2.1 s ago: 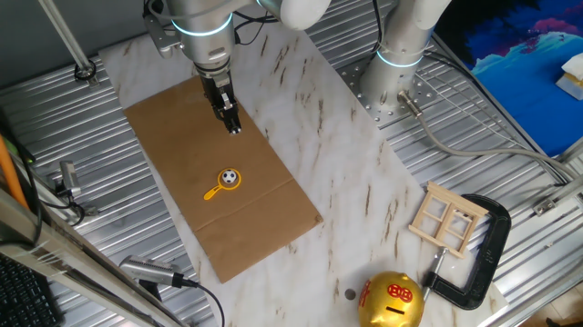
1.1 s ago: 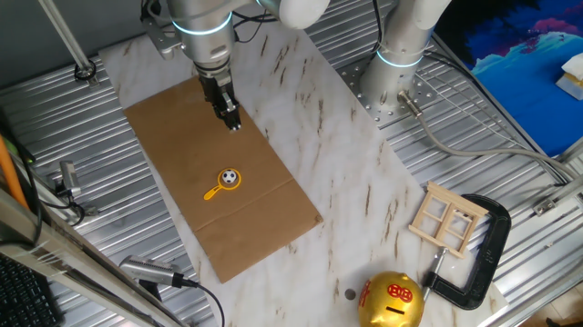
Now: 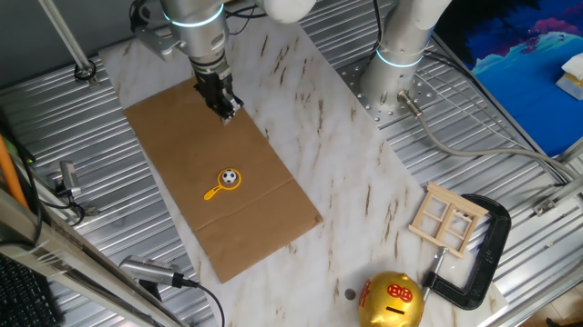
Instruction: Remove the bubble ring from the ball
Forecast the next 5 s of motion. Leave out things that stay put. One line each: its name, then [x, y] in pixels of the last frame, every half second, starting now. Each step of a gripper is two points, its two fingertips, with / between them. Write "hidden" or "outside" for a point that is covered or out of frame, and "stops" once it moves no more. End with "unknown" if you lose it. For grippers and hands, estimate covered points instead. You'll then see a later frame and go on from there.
gripper: [225, 121]/[225, 121] [218, 129]/[218, 129] [207, 140]/[207, 140] [206, 155]/[200, 149] [206, 160]/[200, 153] [206, 161]/[199, 154] [206, 161]/[200, 154] [206, 161]/[200, 154] [207, 172]/[198, 161] stops

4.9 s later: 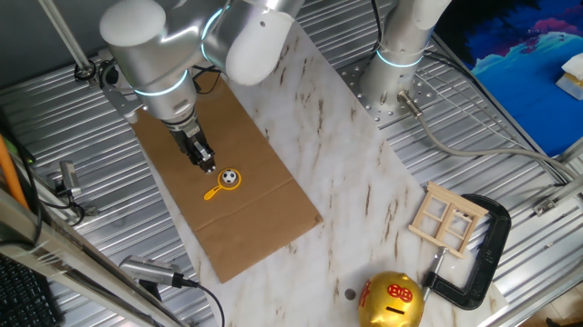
gripper: [208, 170]/[198, 161] [208, 170]/[199, 160] [208, 170]/[199, 160] [209, 169]/[199, 160] [209, 169]/[198, 160] [215, 173]/[205, 164] [213, 182]/[203, 173] [212, 189]/[203, 180] [216, 192]/[207, 182] stops

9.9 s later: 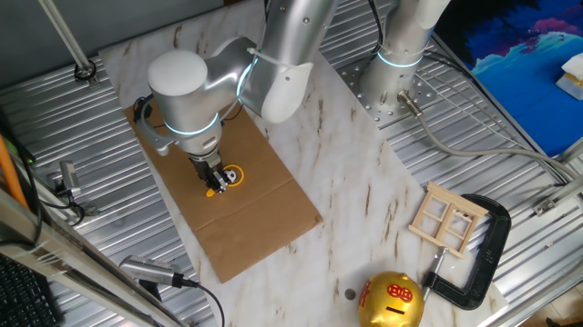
yellow bubble ring: [226, 180] [226, 180] [226, 180] [226, 180] [225, 179] [224, 178] [223, 177] [221, 173] [218, 168] [217, 165] [215, 163]
small soccer ball: [230, 176] [230, 176] [230, 176] [230, 176] [229, 176] [229, 176] [229, 175] [229, 175] [229, 175] [233, 180] [244, 186]
gripper: [217, 191]/[214, 188] [217, 190]/[214, 187] [217, 190]/[214, 187] [217, 190]/[214, 187] [216, 191]/[214, 188] [216, 191]/[213, 188] [214, 190]/[211, 187] [214, 187]/[211, 184] [211, 179]/[208, 176] [209, 176]/[206, 173] [207, 174]/[204, 171]

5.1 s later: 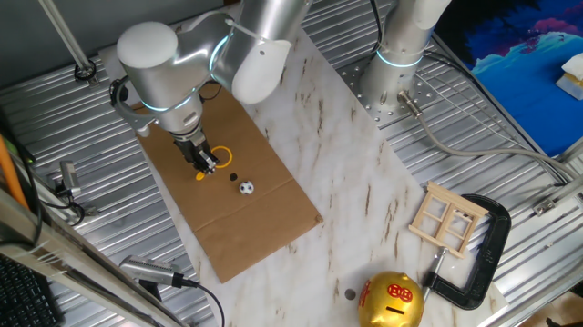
yellow bubble ring: [214, 163] [208, 158] [201, 152] [196, 147] [194, 146] [193, 150] stops
gripper: [206, 173]/[203, 171] [202, 169]/[198, 166] [192, 161]/[189, 159] [187, 158]/[184, 156] [187, 157]/[183, 155] [186, 161]/[183, 159] [186, 162]/[182, 159] [187, 161]/[182, 157] [189, 158]/[183, 155] [195, 155]/[195, 155] [193, 157]/[193, 157]

